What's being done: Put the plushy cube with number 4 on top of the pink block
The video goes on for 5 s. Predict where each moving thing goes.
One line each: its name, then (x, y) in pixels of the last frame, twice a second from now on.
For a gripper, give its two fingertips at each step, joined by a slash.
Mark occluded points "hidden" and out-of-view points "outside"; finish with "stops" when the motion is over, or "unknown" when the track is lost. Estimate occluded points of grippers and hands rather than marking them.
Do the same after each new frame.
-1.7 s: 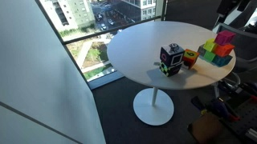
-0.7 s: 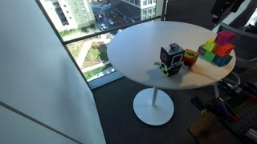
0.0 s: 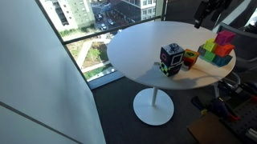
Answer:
gripper: (213, 21)/(197, 28) (203, 26)/(187, 31) (194, 29)/(178, 35) (190, 36)/(173, 42) (190, 40)/(174, 47) (191, 41)/(174, 47) (189, 41)/(173, 47) (186, 43)/(170, 49) (181, 45)/(165, 51) (178, 45)/(163, 51) (178, 44)/(164, 50)

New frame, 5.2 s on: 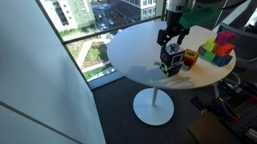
black plush cube with pink letter D: (172, 55) (172, 55) (172, 55) (173, 55) (173, 55) (174, 54) (178, 47) (188, 35) (194, 27) (196, 23) (198, 18)
gripper: (178, 44)/(164, 50) (179, 45)/(164, 51) (181, 45)/(166, 52) (182, 46)/(167, 53) (183, 48)/(169, 56) (179, 51)/(172, 55) (182, 44)/(178, 45) (193, 31)/(189, 32) (202, 22)/(198, 23) (204, 16)/(201, 17) (204, 15)/(201, 16)

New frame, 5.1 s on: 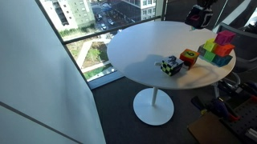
black plush cube with pink letter D: (199, 17) (199, 17) (203, 14) (210, 11) (218, 12) (224, 14) (230, 17) (233, 19) (233, 20) (232, 22) (232, 23)
gripper: (204, 15)/(201, 16) (204, 15)/(201, 16) (209, 11)/(206, 12) (216, 8)/(213, 9) (224, 9)/(221, 10) (232, 12)/(228, 13) (238, 15)/(235, 16) (240, 16)/(237, 17) (239, 18)/(236, 19) (239, 19)/(235, 20) (238, 21)/(235, 22)

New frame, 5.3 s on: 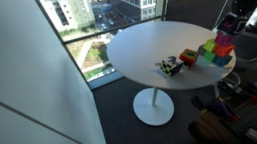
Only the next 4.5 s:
gripper: (239, 22)/(235, 23) (238, 23)/(235, 24) (242, 22)/(232, 24) (247, 19)/(230, 23) (246, 16)/(229, 20) (242, 14)/(226, 16) (243, 8)/(227, 10) outside/(230, 2) outside outside

